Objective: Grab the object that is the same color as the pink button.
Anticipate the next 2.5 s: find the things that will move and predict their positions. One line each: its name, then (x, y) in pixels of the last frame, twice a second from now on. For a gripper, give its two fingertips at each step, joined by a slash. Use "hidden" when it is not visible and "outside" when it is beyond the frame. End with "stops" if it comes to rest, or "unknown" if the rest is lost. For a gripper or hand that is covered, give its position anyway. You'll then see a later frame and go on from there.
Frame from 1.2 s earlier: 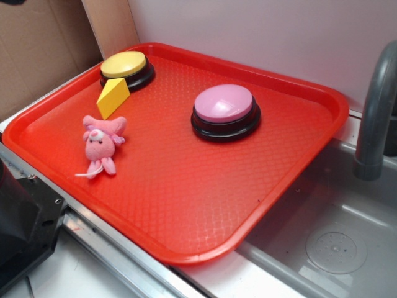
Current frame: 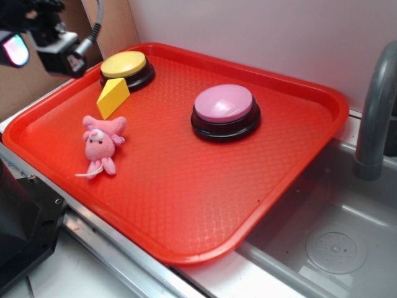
pink plush bunny: (103, 143) (103, 143) (102, 143) (102, 140) (101, 137) (104, 102)
robot's right gripper: (28, 67)/(74, 74) (70, 105)/(114, 105) (91, 138)/(135, 138) (98, 147)/(132, 147) (106, 139)/(132, 140) (116, 93)/(141, 100)

